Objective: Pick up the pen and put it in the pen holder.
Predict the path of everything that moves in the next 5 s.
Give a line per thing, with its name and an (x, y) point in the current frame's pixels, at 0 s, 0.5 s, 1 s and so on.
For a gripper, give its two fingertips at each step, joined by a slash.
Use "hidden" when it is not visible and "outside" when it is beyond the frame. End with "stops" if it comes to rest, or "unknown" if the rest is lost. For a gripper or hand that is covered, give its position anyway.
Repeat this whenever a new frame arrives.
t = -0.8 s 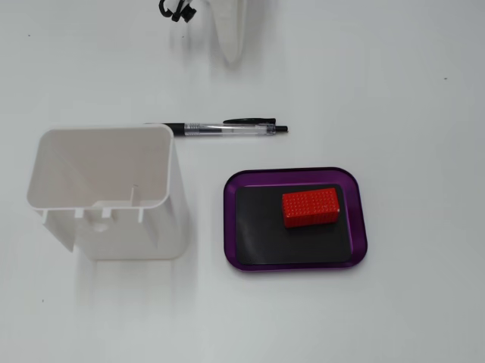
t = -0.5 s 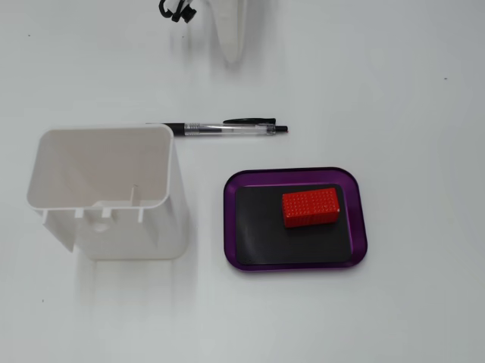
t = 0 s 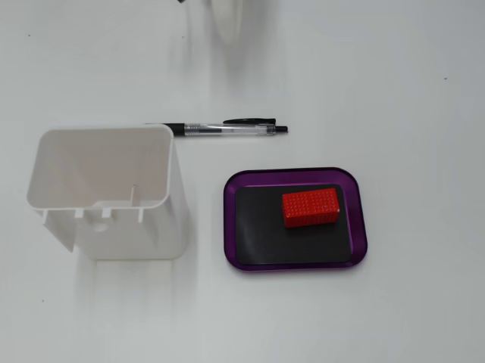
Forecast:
black and clear pen: (210, 129) (210, 129) (210, 129) (210, 129) (220, 121) hidden hidden hidden hidden hidden (163, 173)
white robot gripper: (228, 43)/(234, 39) outside (221, 131)/(224, 110) (222, 145)/(223, 118) (225, 134)/(224, 119) outside outside outside outside outside (145, 180)/(168, 170)

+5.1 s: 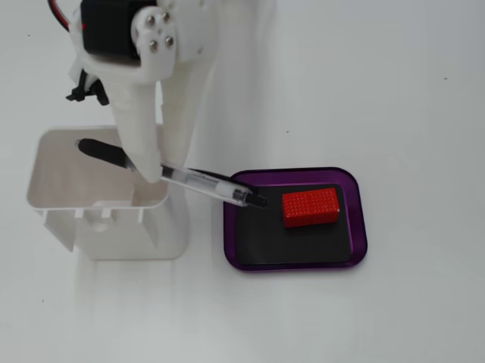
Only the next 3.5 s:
black and clear pen: (171, 173) (140, 195) (128, 202) stops
white robot gripper: (153, 181)/(174, 171) (139, 189)/(172, 175) (138, 161)/(177, 142) outside (216, 32)/(229, 26) (221, 65)/(234, 57) (230, 61)/(236, 57) (230, 60)/(236, 55)

